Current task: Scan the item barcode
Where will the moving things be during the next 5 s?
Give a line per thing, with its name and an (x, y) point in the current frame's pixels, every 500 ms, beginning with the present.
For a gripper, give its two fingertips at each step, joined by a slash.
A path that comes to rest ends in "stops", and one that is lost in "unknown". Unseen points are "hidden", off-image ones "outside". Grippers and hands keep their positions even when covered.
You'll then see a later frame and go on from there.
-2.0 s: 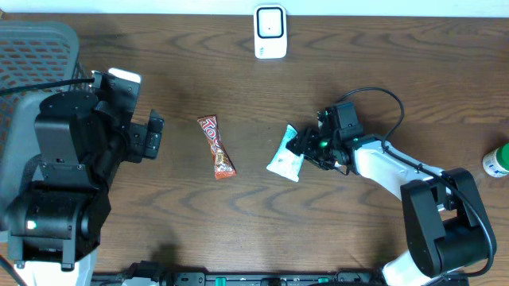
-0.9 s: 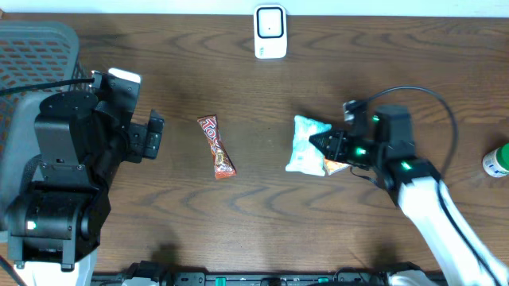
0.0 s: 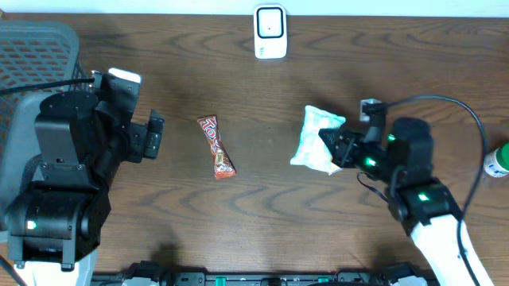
light blue wipes packet: (318, 140) (308, 73) hidden (266, 11) (269, 28) hidden hidden (469, 147) (472, 146) (473, 146) hidden
robot's right gripper: (322, 129)/(322, 129) (309, 60)/(309, 60) outside (269, 5)/(269, 5) (260, 22)/(260, 22) (337, 7)/(337, 7) (472, 66)/(472, 66) (485, 123)/(502, 136) (504, 64)/outside (456, 94)/(498, 124) (415, 118)/(448, 138)

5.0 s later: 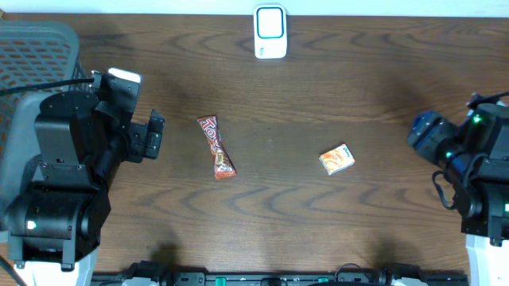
robot's right gripper: (415, 118)/(448, 138) (337, 131)/(379, 138) (297, 148)/(336, 149) (296, 156)/(333, 162) (349, 150)/(349, 150) (364, 162)/(364, 162) (357, 159)/(357, 159) (331, 138)/(331, 138) (304, 133)/(331, 140) (322, 137)/(356, 154) (316, 150)/(349, 166)

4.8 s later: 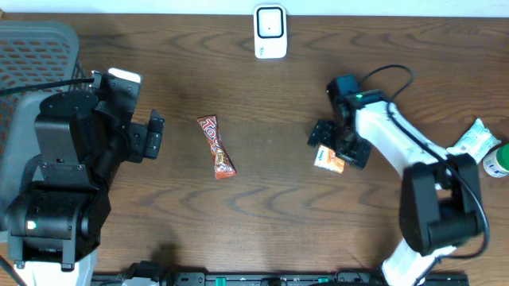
small orange packet: (330, 159) (330, 159) (328, 162) (306, 167) (290, 172) (288, 173) (287, 118) (287, 73) hidden hidden (272, 9)
robot's right gripper: (316, 146)/(349, 163) (315, 149)/(345, 162) (315, 155)/(338, 163) (291, 162)/(307, 173) (279, 160)/(291, 175) (278, 161)/(290, 177) (279, 138)/(290, 146) (286, 26)/(295, 26) (282, 15)/(293, 16) (267, 7)/(282, 6) (273, 9)/(288, 7)

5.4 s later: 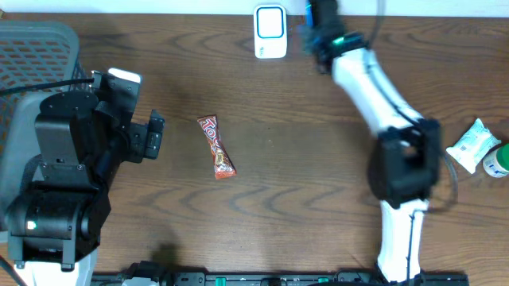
red candy bar: (216, 147) (216, 147) (216, 147) (216, 147) (216, 147) (217, 147) (219, 150) (225, 156) (234, 153) (244, 143) (255, 133)
robot's right gripper: (318, 32)/(335, 31) (450, 95)/(463, 101) (430, 81)/(464, 105) (266, 103)/(301, 106) (209, 155)/(241, 141) (213, 156)/(233, 145) (209, 147)/(222, 141) (218, 162)/(218, 162) (242, 134)/(242, 134) (244, 132)/(244, 132) (255, 129)/(255, 129)

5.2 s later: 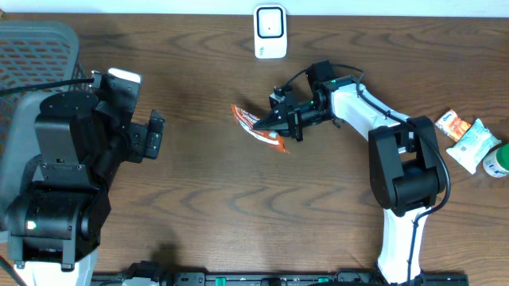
red candy bar: (259, 130) (279, 119) (296, 120) (310, 130) (312, 116) (307, 81) (293, 47) (276, 40) (294, 43) (360, 71) (425, 99)
robot's right gripper: (255, 128)/(255, 128) (272, 117)/(272, 117) (286, 123)/(286, 123) (306, 127)/(306, 127) (311, 133)/(311, 133) (297, 77)/(297, 77) (291, 28)/(291, 28) (275, 37)/(275, 37) (280, 35)/(280, 35) (329, 70)/(329, 70) (440, 95)/(440, 95)

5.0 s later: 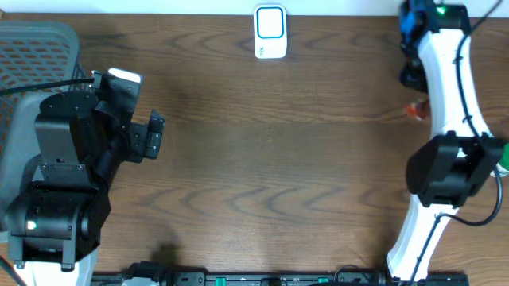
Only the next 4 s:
red candy bar: (425, 99) (432, 137) (446, 146) stops
robot's right gripper: (440, 95)/(440, 95) (436, 134)/(436, 134) (438, 136)/(474, 151) (416, 57)/(460, 73) (457, 58)/outside (500, 110)/outside (488, 161)/outside (431, 139)/(486, 145) (406, 148)/(453, 154)

